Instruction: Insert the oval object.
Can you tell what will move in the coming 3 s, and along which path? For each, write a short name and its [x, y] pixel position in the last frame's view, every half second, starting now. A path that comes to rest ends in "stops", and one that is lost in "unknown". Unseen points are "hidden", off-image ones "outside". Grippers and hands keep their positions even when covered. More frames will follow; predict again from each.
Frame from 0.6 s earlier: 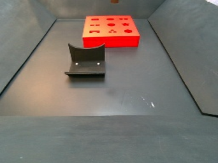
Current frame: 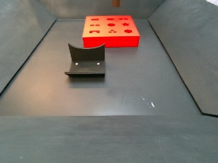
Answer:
brown oval peg: [116, 3] [113, 5] [111, 6] [111, 8] [109, 8] [108, 9] [111, 10]

